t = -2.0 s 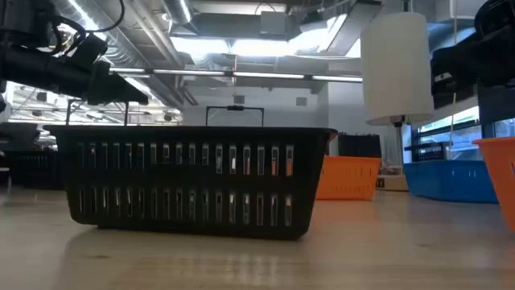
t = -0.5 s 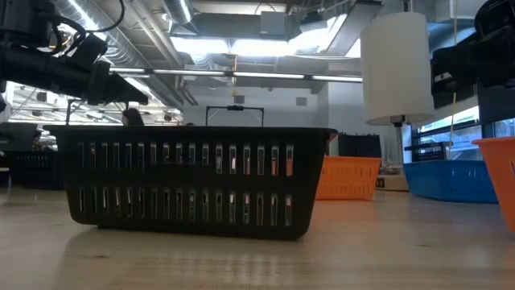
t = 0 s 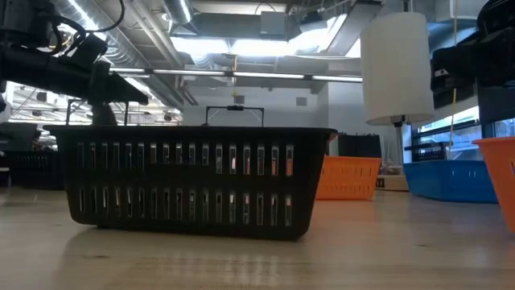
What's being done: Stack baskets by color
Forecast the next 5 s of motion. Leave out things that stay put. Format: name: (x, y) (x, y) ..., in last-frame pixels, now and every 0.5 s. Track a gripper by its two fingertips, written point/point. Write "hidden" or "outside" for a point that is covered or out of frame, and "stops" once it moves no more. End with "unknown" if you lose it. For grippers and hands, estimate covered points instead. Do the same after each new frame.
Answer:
robot's left gripper: (147, 97)/(147, 97) (147, 91)/(147, 91) (153, 33)/(153, 33) (146, 71)/(146, 71) (143, 80)/(143, 80) (141, 107)/(148, 103) (141, 145)/(149, 144) (148, 151)/(157, 152) (150, 151)/(160, 152) (149, 161)/(159, 162) (144, 184)/(149, 185)
robot's right gripper: (437, 53)/(436, 53) (437, 53)/(436, 53) (436, 53)/(435, 54) (436, 53)/(435, 54) (436, 51)/(435, 51) (436, 50)/(435, 50) (436, 49)/(435, 49) (436, 49)/(435, 49) (436, 49)/(435, 49) (436, 49)/(435, 49) (435, 41)/(434, 41)

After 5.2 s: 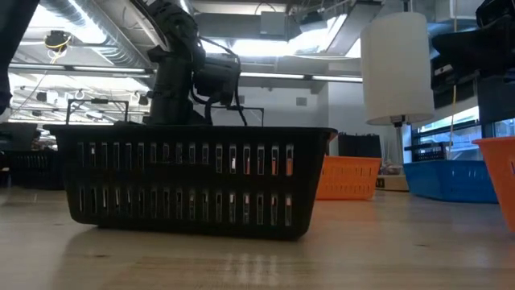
black slotted plastic basket: hidden (109, 105) (102, 111) (95, 117) (89, 122) (108, 132) (119, 137) hidden hidden hidden hidden
black slotted plastic basket: (48, 169) (48, 169) (54, 169) (59, 169) (64, 168) hidden hidden hidden hidden hidden hidden
robot's left gripper: (145, 180)/(146, 180) (95, 105)/(95, 105) (79, 101)/(79, 101) (80, 117)/(80, 117) (79, 123)/(79, 123) (105, 139)/(105, 139) (121, 144)/(122, 144) (129, 131)/(134, 132) (144, 123)/(147, 123) (145, 125)/(145, 125) (139, 129)/(139, 129)
robot's right gripper: (435, 39)/(434, 39) (436, 38)/(435, 38) (423, 46)/(423, 46) (424, 41)/(423, 42) (424, 40)/(423, 40) (424, 39)/(423, 40) (424, 39)/(423, 39) (424, 35)/(423, 35) (424, 34)/(424, 34) (424, 34)/(423, 34) (426, 19)/(426, 20)

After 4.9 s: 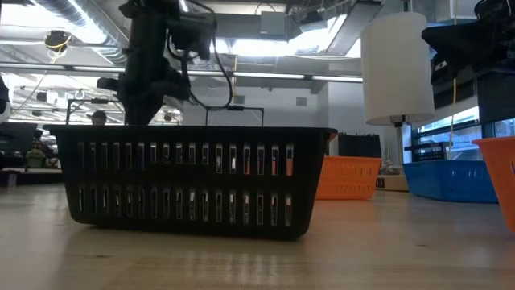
robot's left gripper: (137, 137)/(137, 137) (161, 65)/(161, 65) (151, 6)/(151, 6) outside outside outside outside outside stops
robot's right gripper: (425, 31)/(424, 31) outside outside outside outside outside outside (241, 43)/(245, 57) (226, 108)/(230, 119) (228, 145)/(233, 153) (223, 170)/(229, 176)

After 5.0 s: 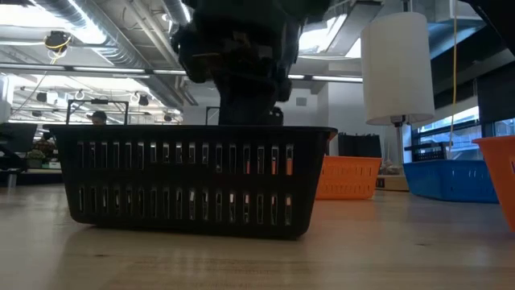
black slotted plastic basket: (190, 181) (197, 180) (206, 110) (206, 72) (213, 83) (217, 84) (229, 89) (213, 77) (201, 90) (194, 115) (216, 129)
black slotted plastic basket: hidden hidden (130, 168) (130, 168) (130, 168) (136, 169) (157, 169) (163, 169) (164, 169) (166, 169) (203, 171)
black slotted plastic basket: hidden (130, 172) (130, 172) (130, 172) (130, 172) (136, 173) (157, 174) (163, 174) (164, 174) (166, 174) (203, 176)
robot's left gripper: outside outside (95, 26)/(95, 26) (88, 93)/(88, 93) (99, 129)/(99, 129) (100, 159)/(100, 159) (126, 165)/(126, 165) (91, 111)/(91, 111) (90, 74)/(90, 74) (95, 65)/(95, 65) (94, 66)/(94, 66)
robot's right gripper: (222, 166)/(227, 173) (223, 190)/(225, 191) (217, 137)/(217, 137) (205, 73)/(205, 73) (216, 88)/(216, 88) (210, 84)/(210, 84) (215, 88)/(215, 88) (205, 80)/(205, 80) (168, 73)/(168, 73) (173, 105)/(173, 105) (193, 116)/(193, 116)

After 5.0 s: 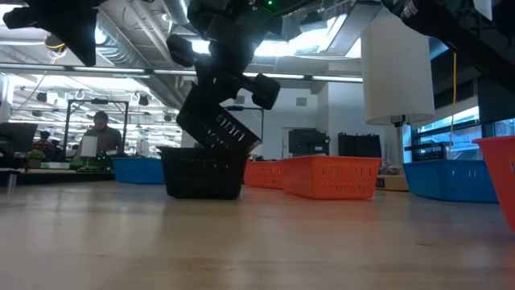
black slotted plastic basket: (216, 129) (211, 140) (209, 145) (209, 145) (211, 150) (215, 163) stops
black slotted plastic basket: (203, 171) (205, 171) (205, 171) (205, 171) (207, 171) (214, 171) stops
black slotted plastic basket: (203, 176) (205, 176) (205, 176) (205, 176) (207, 176) (214, 176) stops
robot's left gripper: (94, 66)/(94, 66) (83, 67)/(83, 67) (74, 68)/(74, 68) (63, 66)/(63, 66) (62, 66)/(62, 66) outside outside outside outside outside outside
robot's right gripper: (193, 116)/(193, 116) (197, 118)/(188, 114) (203, 75)/(192, 71) (176, 70)/(174, 70) (170, 139)/(170, 139) (186, 51)/(186, 51) outside outside outside outside outside

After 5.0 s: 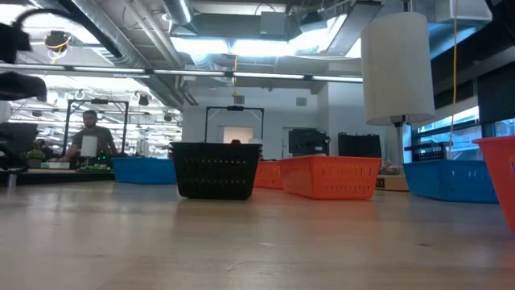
blue slotted plastic basket: hidden (12, 145) (126, 92) (154, 98) (155, 119) (156, 140) (157, 160) (154, 168) stops
robot's left gripper: outside (22, 143)/(22, 143) (129, 75)/(129, 75) (137, 81)/(137, 81) (137, 117)/(137, 117) (145, 132)/(145, 132) (145, 132)/(149, 133) (151, 117)/(154, 117) (151, 70)/(154, 68) (151, 62)/(154, 60) (151, 62)/(154, 60)
robot's right gripper: outside outside outside (294, 24)/(294, 24) (297, 28)/(297, 28) (297, 29)/(297, 29) (297, 29)/(297, 29) (316, 27)/(316, 27) (379, 58)/(379, 58) (423, 105)/(425, 107) (415, 146)/(424, 149)

